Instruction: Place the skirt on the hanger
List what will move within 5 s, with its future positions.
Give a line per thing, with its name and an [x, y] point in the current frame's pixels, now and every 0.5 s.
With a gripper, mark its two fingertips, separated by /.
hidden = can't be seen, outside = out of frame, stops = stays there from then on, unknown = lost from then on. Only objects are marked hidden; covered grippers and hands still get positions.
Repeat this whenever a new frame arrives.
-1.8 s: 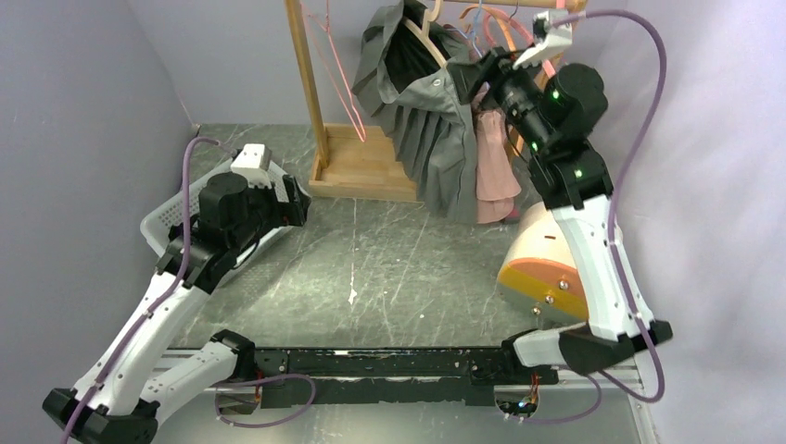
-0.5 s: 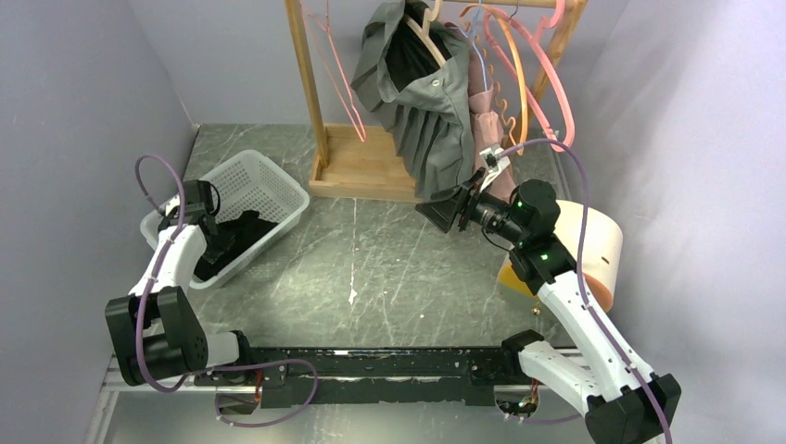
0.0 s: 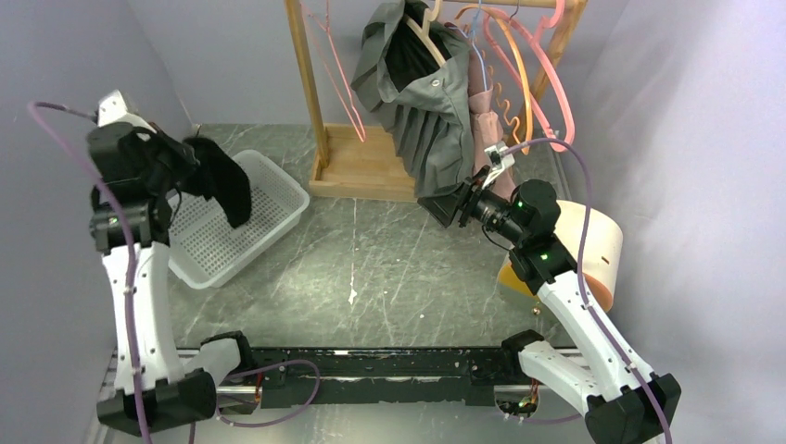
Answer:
black skirt: [219, 178] [261, 178] [338, 237] [326, 244] [329, 248] [339, 250] [356, 261] [373, 272] [388, 259] stops
white plastic basket: [225, 217] [225, 217] [225, 217] [225, 217] [225, 217] [225, 217] [225, 217] [225, 217] [225, 217] [221, 214] [214, 204]
robot's left gripper: [188, 150]/[189, 149] [242, 129]/[243, 130] [312, 203]/[312, 203] [312, 227]/[312, 227] [316, 227]/[316, 227] [313, 228]/[313, 228] [302, 245]/[303, 245] [320, 225]/[321, 224] [312, 203]/[325, 199] [300, 245]/[315, 240] [272, 226]/[287, 217]
robot's right gripper: [420, 198]/[434, 190] [419, 192]/[434, 184] [390, 231]/[409, 223] [363, 259]/[382, 257] [344, 251]/[359, 246] [376, 252]/[376, 252] [419, 251]/[419, 251] [426, 238]/[426, 238] [426, 230]/[451, 232] [417, 269]/[439, 268] [430, 284]/[453, 287]

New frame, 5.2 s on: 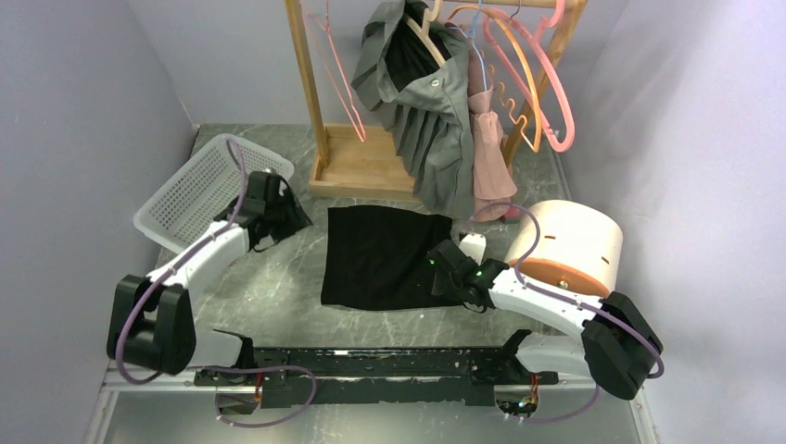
thin pink wire hanger: [336, 69] [336, 69] [336, 69] [336, 69] [336, 69] [336, 69] [336, 69] [336, 68] [338, 60] [340, 74] [334, 107]
robot's left gripper: [294, 232]/[310, 223] [314, 291]/[329, 283] [328, 297]/[331, 295] [323, 294]/[324, 294] [302, 290]/[315, 283] [286, 226]/[305, 222] [261, 194]/[290, 192] [264, 193]/[292, 191] [269, 194]/[294, 193] [268, 194]/[296, 193] [290, 171]/[315, 168]
robot's right gripper: [440, 287]/[463, 291] [458, 296]/[458, 296] [465, 296]/[465, 296] [468, 293]/[468, 293] [459, 283]/[482, 294] [425, 246]/[448, 244] [365, 152]/[389, 146] [331, 93]/[354, 90] [345, 81]/[345, 81] [359, 105]/[359, 105] [376, 154]/[376, 154]

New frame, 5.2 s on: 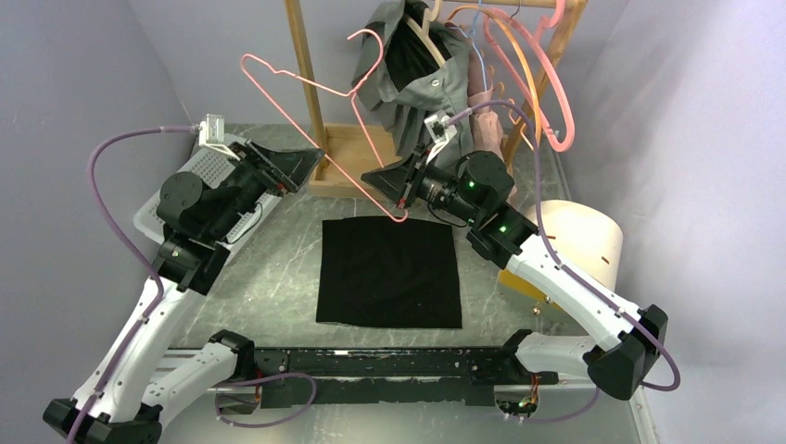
thin pink wire hanger: [332, 123] [318, 125] [319, 138] [325, 155] [327, 172] [330, 182] [331, 210] [326, 260] [321, 290] stops
robot's left gripper: [303, 151]/[321, 150] [319, 145]/[322, 145] [325, 156]/[325, 156] [326, 173]/[326, 174] [326, 188]/[326, 188] [324, 196]/[326, 196] [299, 209]/[317, 206] [304, 251]/[321, 245] [308, 290]/[320, 285] [313, 310]/[325, 304] [316, 318]/[329, 312]
robot's right gripper: [363, 174]/[363, 174] [355, 182]/[355, 182] [350, 168]/[358, 151] [359, 139]/[365, 130] [353, 160]/[356, 155] [355, 175]/[355, 174] [357, 185]/[357, 185] [330, 246]/[330, 246] [332, 267]/[332, 267] stops

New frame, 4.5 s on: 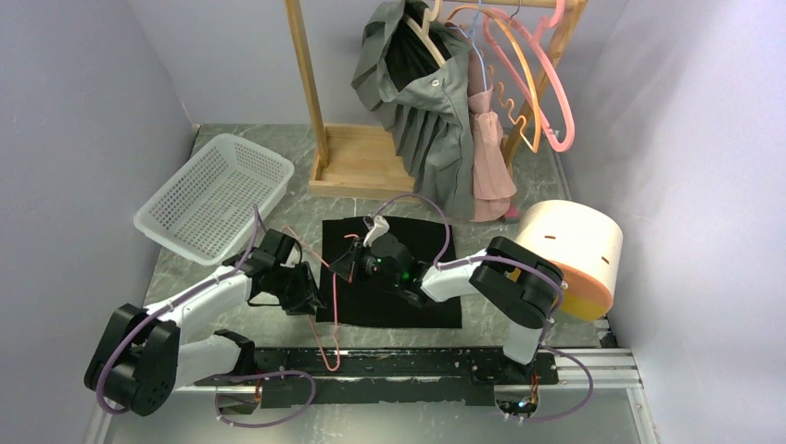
thin pink wire hanger: [321, 292] [325, 290] [329, 288] [337, 278] [341, 271] [345, 265] [354, 262] [372, 261] [390, 263] [399, 264] [405, 264]
robot's left gripper: [314, 312]/[325, 306] [316, 318]/[329, 312] [323, 302]/[324, 301] [327, 289]/[330, 289] [312, 290]/[328, 283] [318, 306]/[318, 305] [318, 306]/[318, 305] [318, 299]/[319, 299] [320, 290]/[322, 289] [322, 285]/[325, 284] [324, 281]/[326, 281]
robot's right gripper: [331, 267]/[332, 267] [335, 266]/[335, 266] [340, 263]/[341, 263] [348, 251]/[348, 251] [352, 249]/[352, 249] [358, 241]/[358, 241] [369, 236]/[369, 236] [388, 238]/[388, 238] [406, 237]/[407, 237] [418, 239]/[419, 240] [418, 239]/[418, 239]

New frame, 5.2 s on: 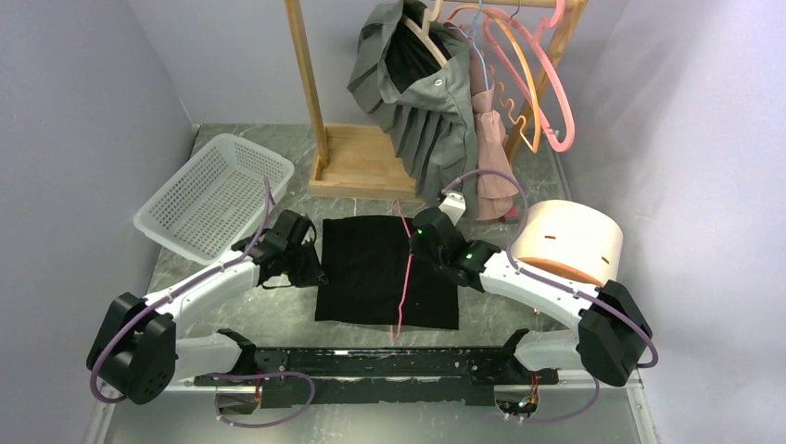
black skirt: [387, 272] [386, 270] [388, 260] [385, 253] [379, 262] [372, 276] [364, 284] [353, 280] [347, 272] [354, 262] [365, 174]
thin pink wire hanger: [403, 264] [398, 261] [402, 239] [398, 231] [386, 233] [379, 240] [369, 243] [356, 241] [350, 235] [350, 201] [366, 112]
robot's left gripper: [323, 281]/[326, 281] [324, 279]/[327, 278] [319, 249]/[331, 245] [305, 173]/[331, 188] [348, 196]/[352, 228] [360, 229]/[359, 234] [349, 233]/[349, 234] [326, 233]/[326, 234] [322, 232]/[323, 233] [301, 192]/[315, 218] [257, 172]/[287, 190]
robot's right gripper: [413, 238]/[414, 239] [407, 236]/[408, 236] [414, 214]/[415, 214] [407, 200]/[407, 200] [383, 215]/[383, 215] [375, 225]/[375, 224] [375, 247]/[383, 217] [405, 255]/[417, 229] [400, 260]/[404, 246] [403, 240]/[403, 240] [399, 153]/[400, 153]

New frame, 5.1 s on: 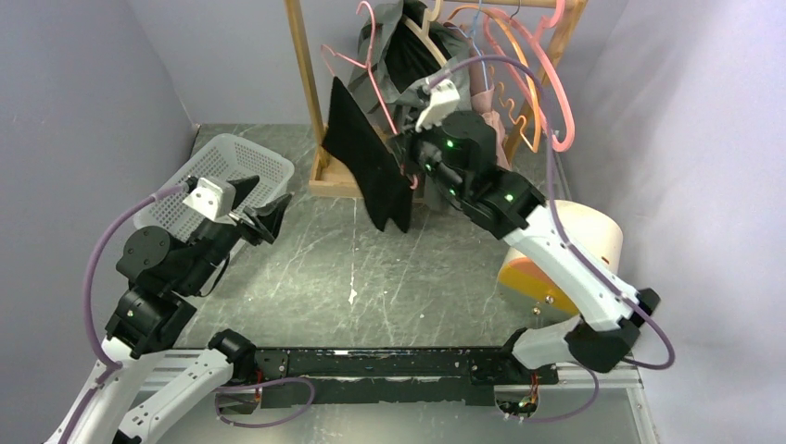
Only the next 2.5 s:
black skirt: [367, 156] [365, 113] [373, 113] [370, 111] stops
thin pink wire hanger: [370, 93] [357, 68] [375, 66] stops
robot's left gripper: [260, 176]/[290, 193] [285, 210]/[310, 220] [287, 214]/[314, 222] [265, 210]/[299, 214] [231, 212]/[268, 212] [184, 210]/[226, 210]
robot's right gripper: [390, 138]/[390, 138] [367, 98]/[367, 98] [379, 92]/[382, 92] [385, 107]/[427, 105] [454, 199]/[495, 205] [522, 198]/[565, 212]

